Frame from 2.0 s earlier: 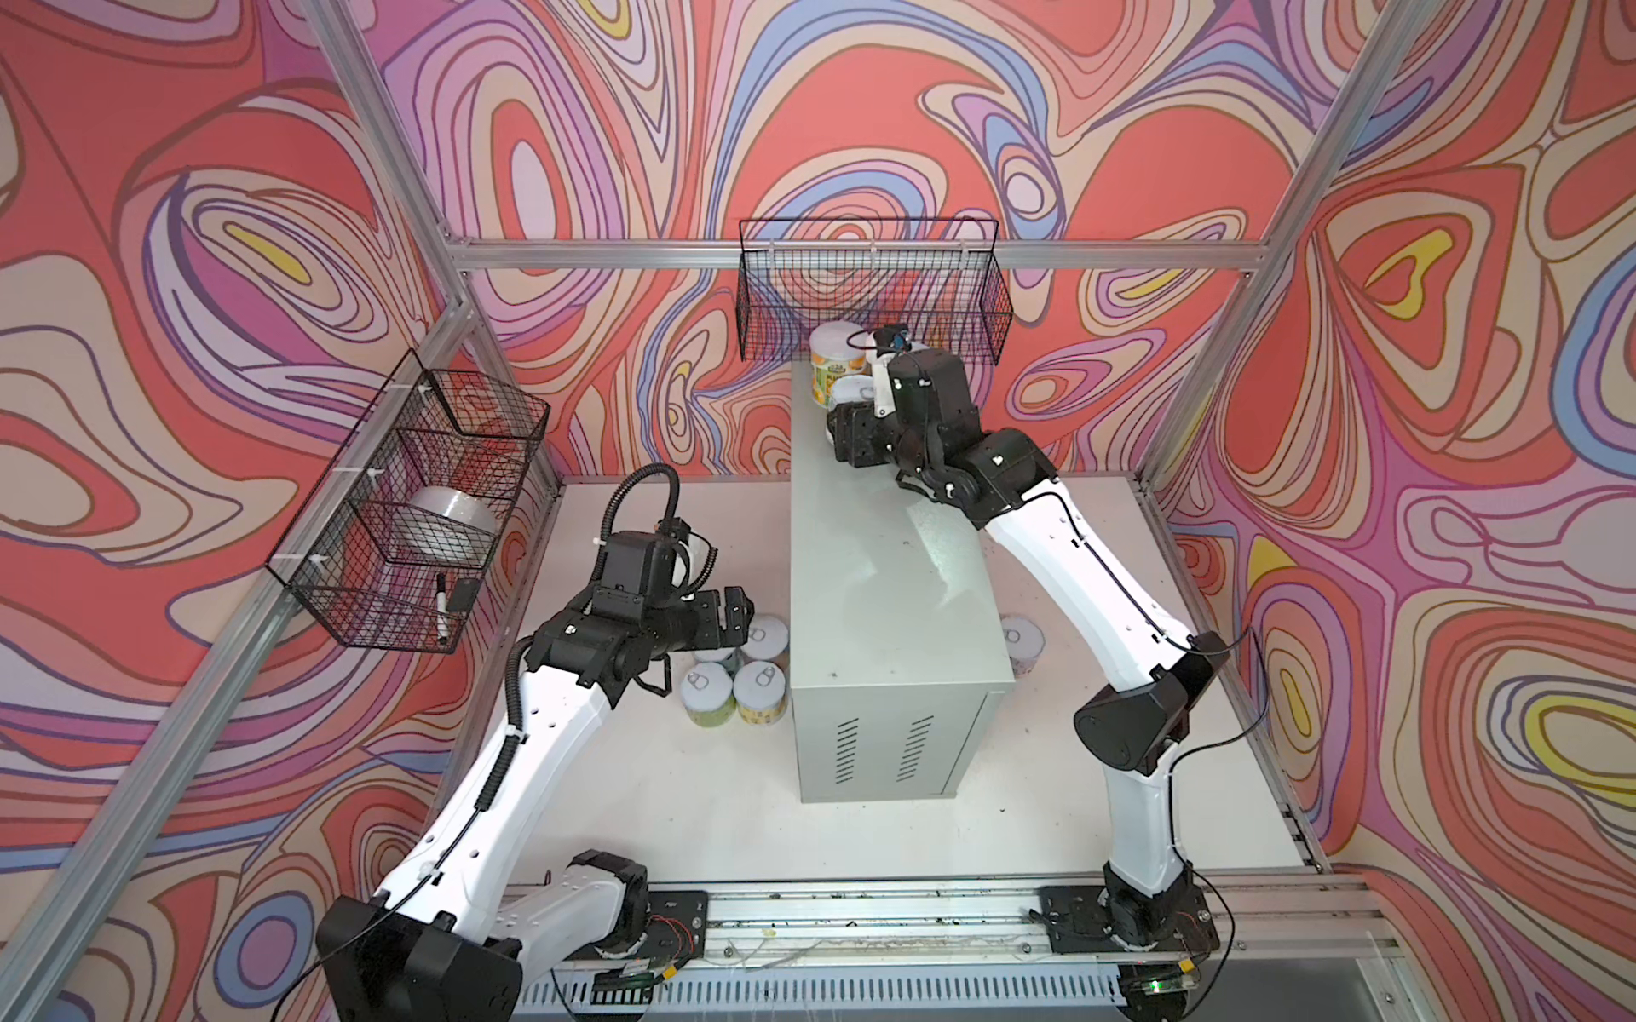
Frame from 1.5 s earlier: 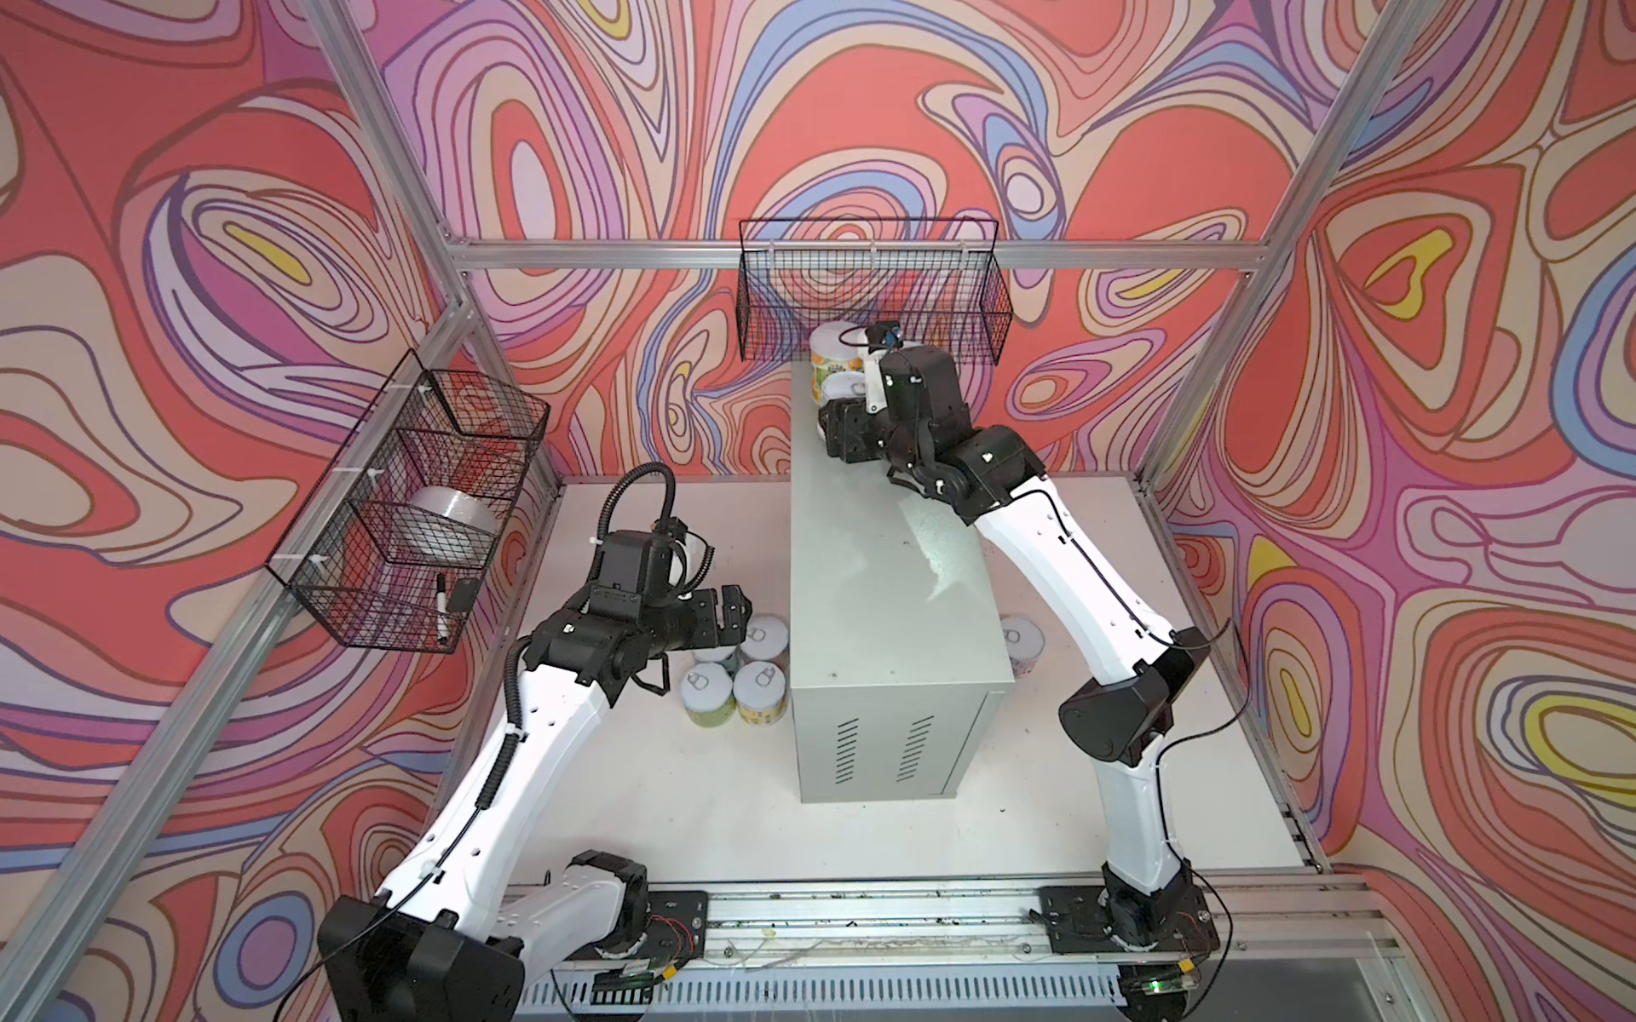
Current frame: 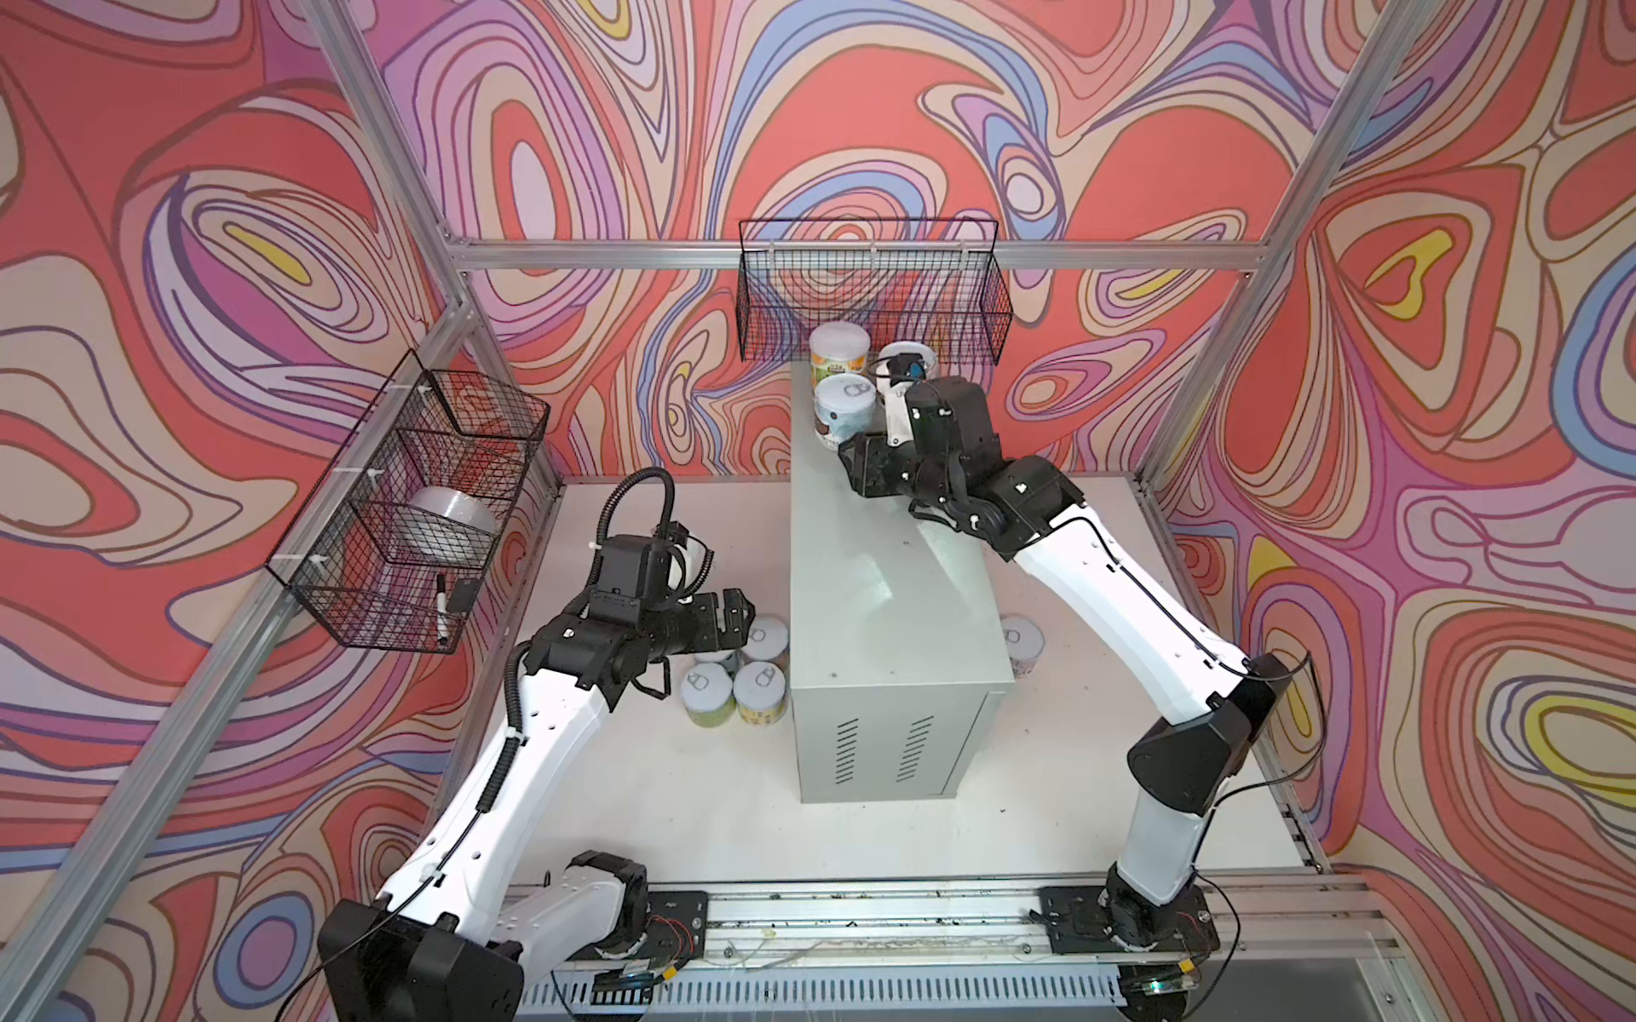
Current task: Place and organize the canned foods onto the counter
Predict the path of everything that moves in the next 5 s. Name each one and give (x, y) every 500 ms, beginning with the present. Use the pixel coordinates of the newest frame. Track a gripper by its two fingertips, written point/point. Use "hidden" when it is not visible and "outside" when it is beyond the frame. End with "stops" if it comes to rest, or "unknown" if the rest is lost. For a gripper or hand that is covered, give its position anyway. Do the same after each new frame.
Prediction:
robot's left gripper: (688, 617)/(751, 611) (688, 617)/(752, 611) (690, 616)/(754, 608) (693, 617)/(756, 606) (688, 655)/(752, 643) (659, 716)/(725, 697) (670, 718)/(733, 702) (675, 711)/(735, 696) (684, 708)/(733, 694) (687, 706)/(730, 694) (671, 658)/(722, 649)
robot's right gripper: (841, 449)/(872, 447) (830, 442)/(861, 441) (931, 418)/(971, 417) (1029, 541)/(1085, 556) (1006, 598)/(1058, 618) (1009, 604)/(1059, 625) (1007, 608)/(1056, 629) (1010, 614)/(1059, 635) (1010, 612)/(1058, 633) stops

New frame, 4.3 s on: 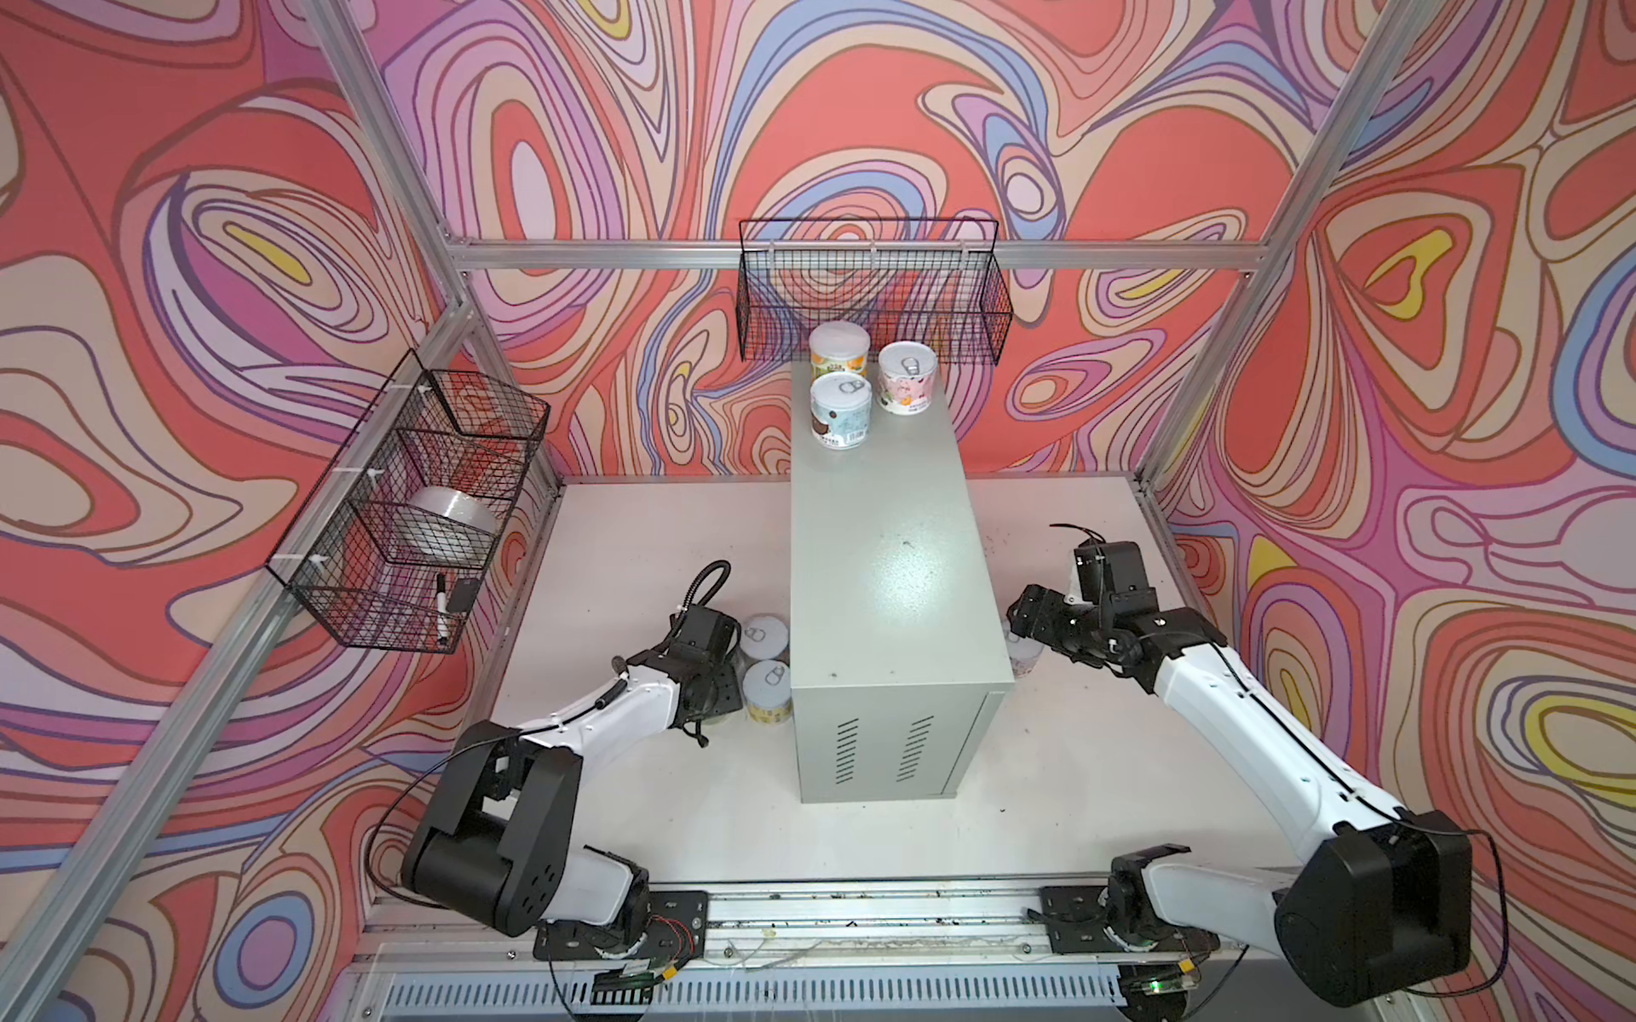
green can: (713, 695) hidden hidden hidden hidden hidden hidden (854, 552) stops
robot's left gripper: (689, 704)/(728, 693) (676, 707)/(723, 696) (665, 612)/(721, 609) (686, 563)/(746, 573) (715, 517)/(777, 534) (789, 533)/(844, 562) (831, 537)/(882, 569) (839, 520)/(911, 565) (805, 448)/(884, 483) (693, 488)/(773, 497) (724, 519)/(788, 515)
robot's right gripper: (1010, 612)/(1057, 632) (1009, 606)/(1056, 627) (1023, 590)/(1071, 611) (1034, 579)/(1085, 598) (1043, 571)/(1097, 588) (1051, 533)/(1109, 546) (1048, 531)/(1104, 542) (1041, 532)/(1093, 543) (1034, 504)/(1080, 510) (901, 542)/(943, 514) (835, 567)/(880, 527)

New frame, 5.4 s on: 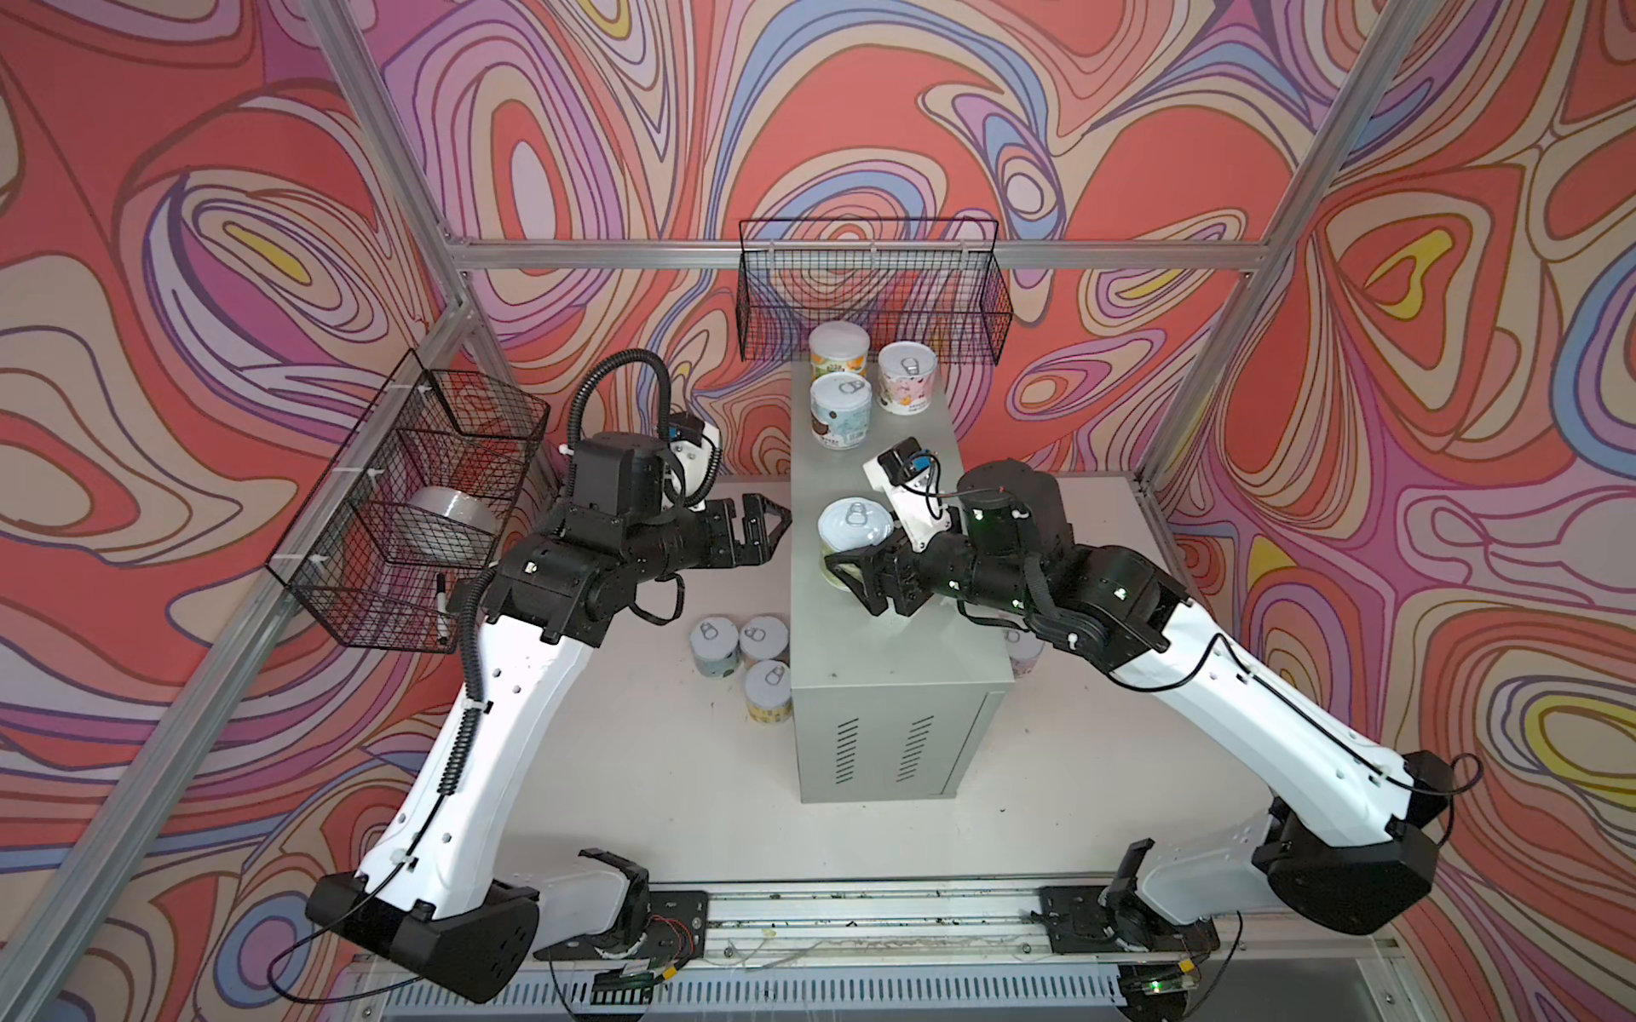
green can: (856, 544) (879, 508) (901, 467) (909, 434) (906, 418) stops
robot's left gripper: (726, 521)/(788, 517) (727, 530)/(787, 526) (725, 535)/(784, 532) (721, 536)/(779, 534) (717, 539)/(776, 537) (719, 538)/(778, 536) (720, 537)/(780, 535) (722, 537)/(782, 535) (681, 578)/(749, 574) (653, 596)/(723, 581) (676, 633)/(740, 618)
robot's right gripper: (829, 561)/(875, 526) (857, 521)/(910, 496) (882, 471)/(935, 455) (881, 440)/(933, 428) (886, 423)/(937, 413) (882, 410)/(930, 402) (881, 414)/(935, 406) (881, 431)/(943, 423) (1016, 473)/(1089, 479) (1064, 578)/(1121, 609) (1056, 601)/(1111, 632)

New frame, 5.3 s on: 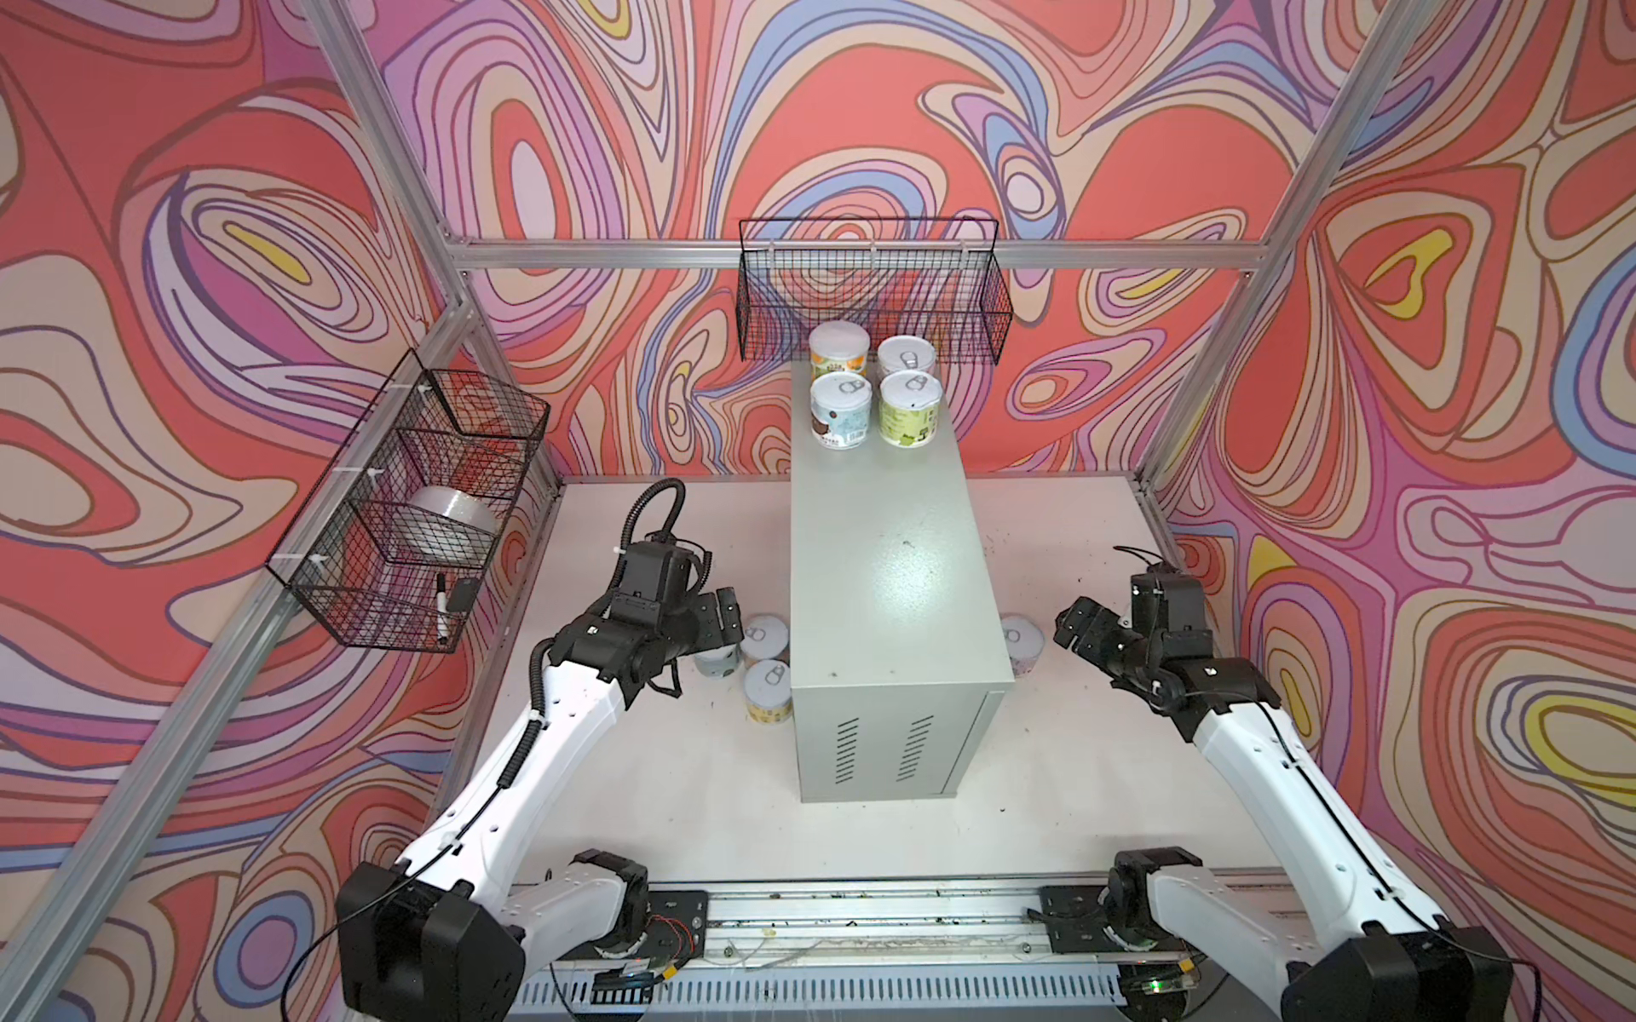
pink can: (1020, 644) (1020, 644) (1020, 644) (1020, 644) (1020, 644) (1020, 643) (1020, 638) (1022, 634) (1055, 578) (1063, 512) (1015, 495)
robot's left gripper: (673, 625)/(736, 611) (700, 624)/(758, 612) (702, 643)/(759, 632) (708, 639)/(762, 626) (705, 638)/(758, 627) (705, 635)/(758, 624) (706, 633)/(759, 622) (707, 632)/(760, 621) (700, 618)/(756, 608) (691, 607)/(748, 597) (686, 606)/(745, 596)
robot's right gripper: (1060, 618)/(1113, 651) (1044, 634)/(1095, 663) (1018, 636)/(1060, 659) (994, 648)/(1029, 665) (999, 647)/(1035, 664) (999, 628)/(1045, 645) (998, 624)/(1041, 638) (1003, 629)/(1045, 643) (1028, 565)/(1074, 581) (1053, 481)/(1104, 494) (972, 488)/(1028, 487)

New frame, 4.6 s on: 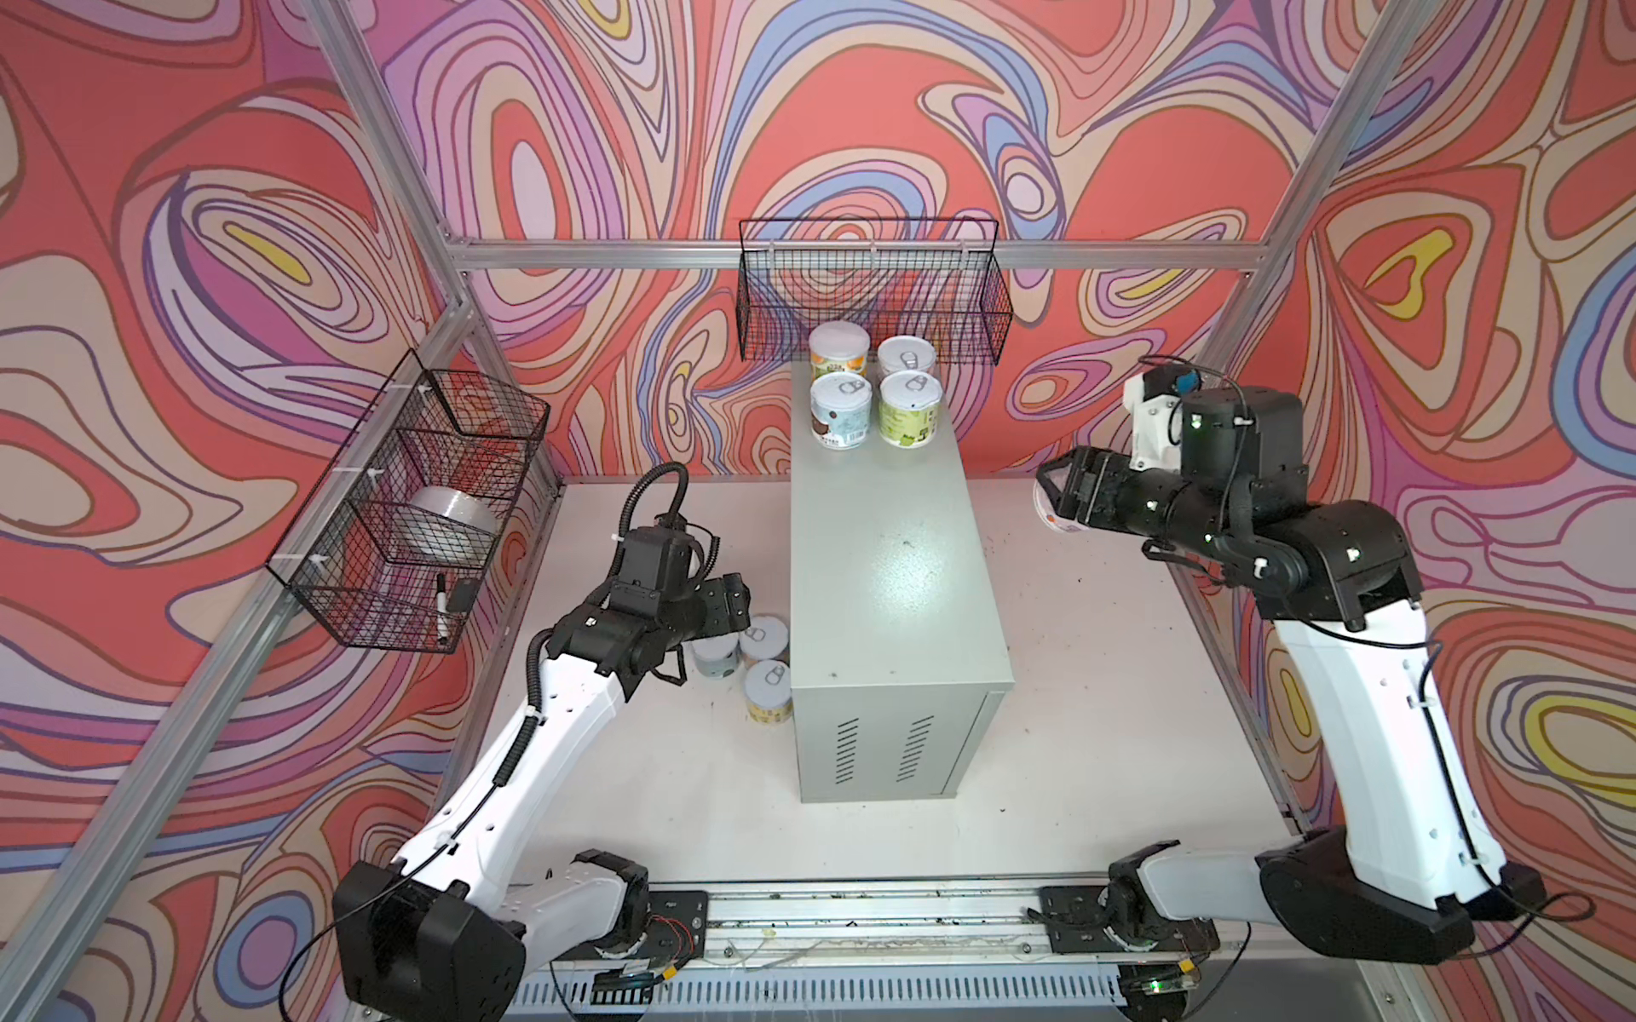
pink can: (1063, 498) (1003, 494) (942, 489) (930, 490) (930, 491) (930, 491) (930, 490) (919, 484) (880, 467) (861, 454) (853, 450)
robot's right gripper: (1040, 471)/(1093, 482) (960, 495)/(1016, 491) (899, 485)/(953, 475) (887, 486)/(950, 473) (880, 459)/(944, 446) (940, 493)/(993, 481) (925, 526)/(971, 516) (904, 506)/(950, 492) (865, 495)/(906, 481) (848, 477)/(888, 466) (841, 473)/(881, 462)

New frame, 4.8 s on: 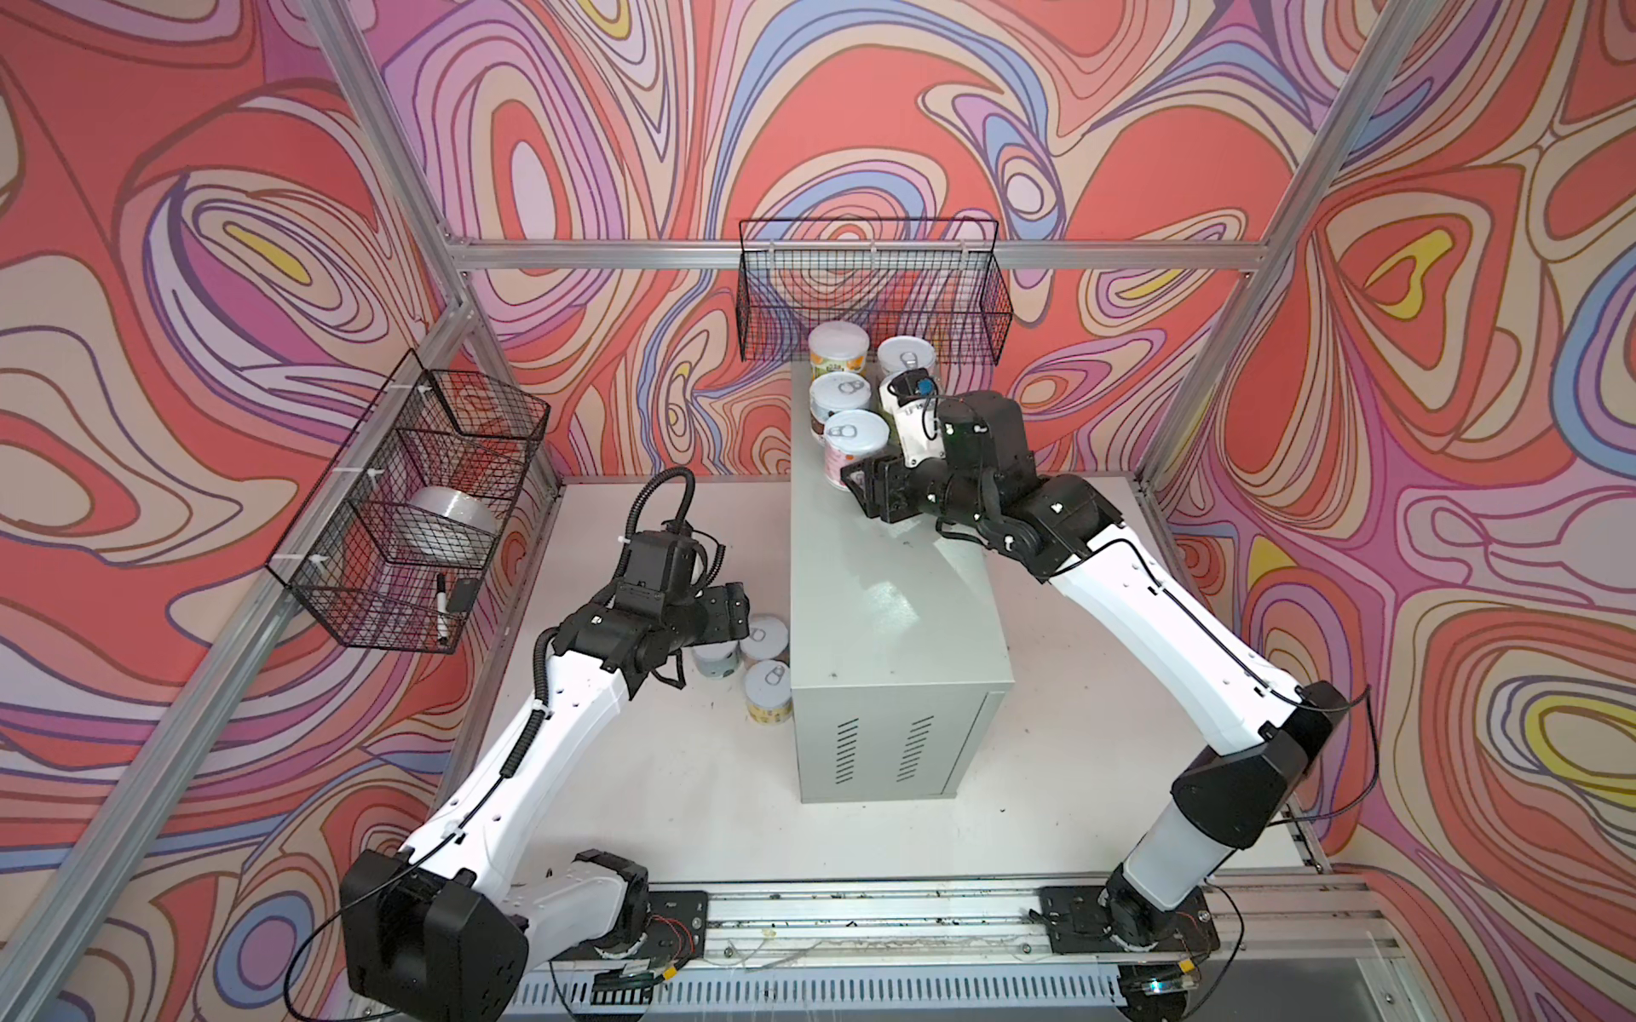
robot's left gripper: (687, 612)/(746, 605) (688, 612)/(746, 604) (688, 613)/(747, 605) (691, 612)/(750, 604) (689, 669)/(752, 656) (673, 666)/(736, 653) (667, 668)/(726, 653) (673, 643)/(730, 627) (675, 639)/(727, 622) stops
robot's right gripper: (843, 473)/(882, 462) (840, 473)/(879, 462) (834, 474)/(879, 463) (984, 451)/(1048, 452) (1006, 571)/(1060, 586) (987, 561)/(1038, 576) (985, 558)/(1035, 573) stops

